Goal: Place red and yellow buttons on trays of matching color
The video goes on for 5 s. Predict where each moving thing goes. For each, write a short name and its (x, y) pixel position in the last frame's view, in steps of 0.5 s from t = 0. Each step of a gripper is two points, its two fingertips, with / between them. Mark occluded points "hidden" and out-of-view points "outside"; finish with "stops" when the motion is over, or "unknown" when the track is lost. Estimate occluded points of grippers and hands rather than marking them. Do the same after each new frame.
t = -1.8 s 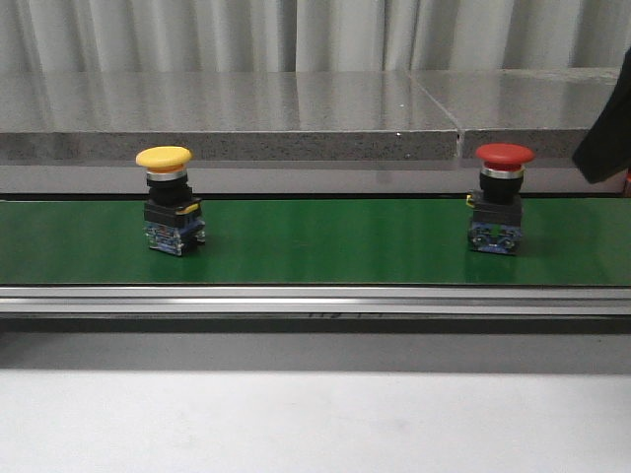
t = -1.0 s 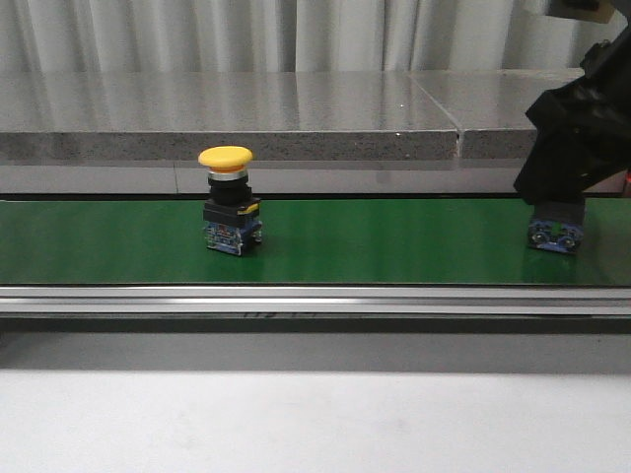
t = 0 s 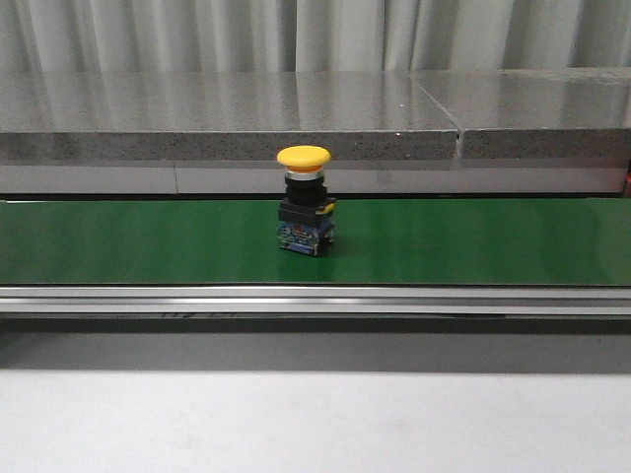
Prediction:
yellow push button: (306, 200) (344, 200) (384, 200) (421, 200) (460, 200) (500, 199) (542, 199) (582, 199) (618, 199) hidden hidden
robot's right gripper: outside outside outside outside outside outside outside outside (598, 181)/outside outside outside

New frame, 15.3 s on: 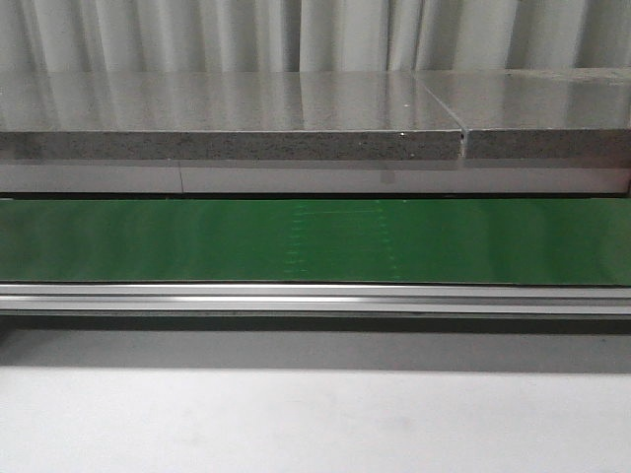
red push button: hidden hidden (1, 191) (8, 186) (35, 185) (65, 184) (99, 184) (132, 184) (172, 184) (211, 183) (248, 183)
robot's left gripper: outside outside outside outside/(7, 136) outside/(13, 28) outside outside outside outside outside outside

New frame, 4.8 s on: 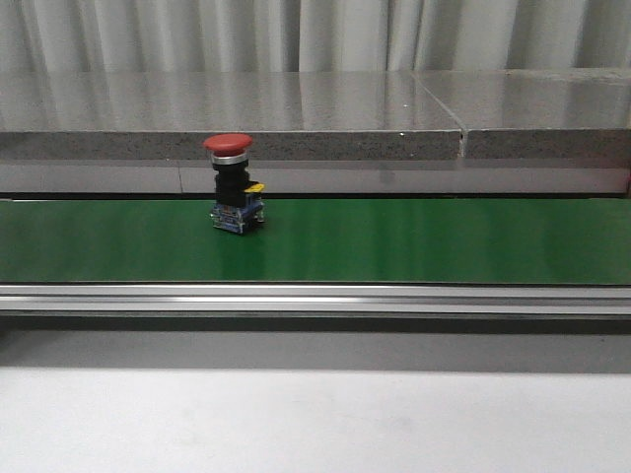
red push button: (234, 183) (269, 183) (305, 183) (338, 183) (373, 183) (408, 183) (446, 183) (485, 183) (523, 182) (560, 182) (595, 180)
yellow push button: hidden hidden hidden hidden (1, 200) (21, 196) (56, 196) (92, 196) (129, 195) (167, 195) (203, 195)
robot's right gripper: outside outside outside outside outside outside outside outside outside outside (571, 153)/outside

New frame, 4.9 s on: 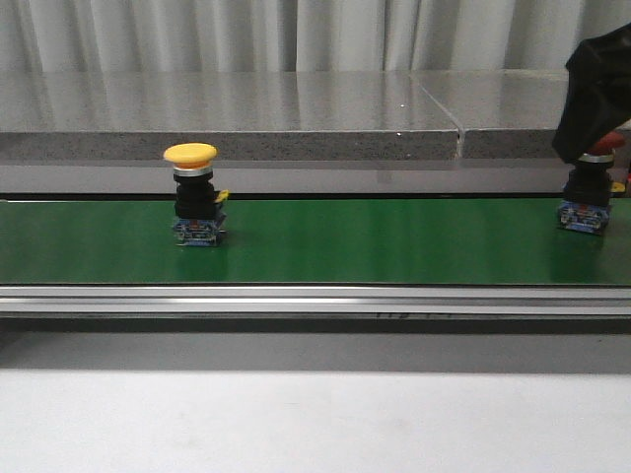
red push button: (591, 182) (611, 171) hidden hidden hidden hidden hidden hidden hidden hidden hidden
yellow push button: (196, 195) (231, 195) (268, 195) (305, 194) (342, 194) (379, 194) (415, 194) (453, 194) (491, 194) (531, 194) (571, 193)
robot's right gripper: (584, 143)/outside (590, 156)/(628, 153) outside outside outside outside outside outside outside outside (612, 172)/outside

